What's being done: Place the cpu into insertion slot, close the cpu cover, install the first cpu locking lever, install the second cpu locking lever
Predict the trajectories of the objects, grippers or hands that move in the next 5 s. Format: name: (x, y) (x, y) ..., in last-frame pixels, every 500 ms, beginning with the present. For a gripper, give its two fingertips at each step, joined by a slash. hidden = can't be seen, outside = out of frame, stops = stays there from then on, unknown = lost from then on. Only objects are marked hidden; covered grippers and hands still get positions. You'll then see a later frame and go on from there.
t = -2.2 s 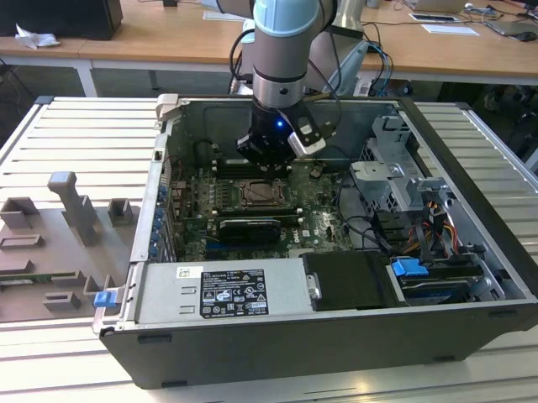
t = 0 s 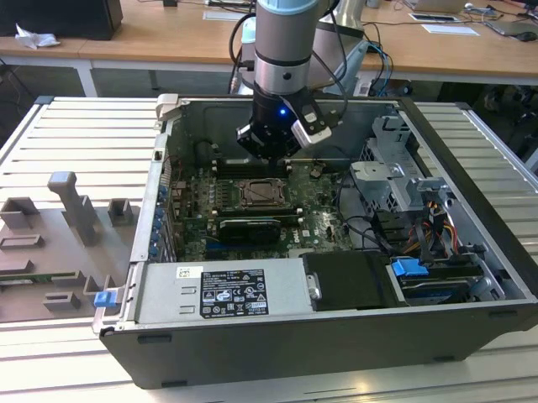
gripper: (271, 173)/(271, 173) (272, 173)/(271, 173) (272, 174)/(271, 174) (272, 175)/(272, 175) (272, 176)/(272, 176) (272, 177)/(272, 177) (272, 179)/(272, 179) (272, 180)/(272, 180) (273, 181)/(272, 181) stops

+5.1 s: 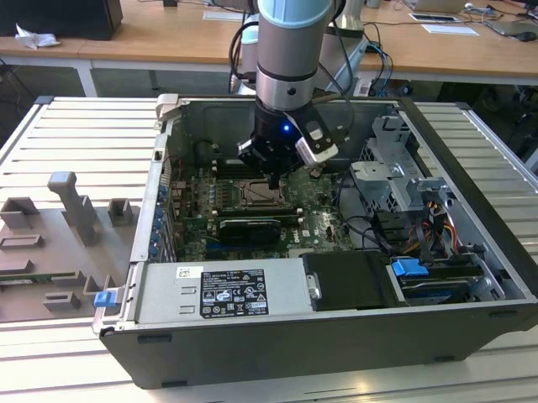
metal cpu locking lever: (276, 199) (276, 199) (276, 199) (276, 199) (273, 199) (269, 200) (266, 202) (264, 203) stops
gripper: (274, 187)/(273, 187) (274, 189)/(274, 189) (275, 191)/(274, 192) (275, 193)/(275, 193) (273, 195)/(272, 195) (262, 196)/(262, 196) (257, 201)/(257, 201) (256, 201)/(256, 202) (252, 202)/(252, 202) (247, 203)/(246, 203) (243, 205)/(243, 205)

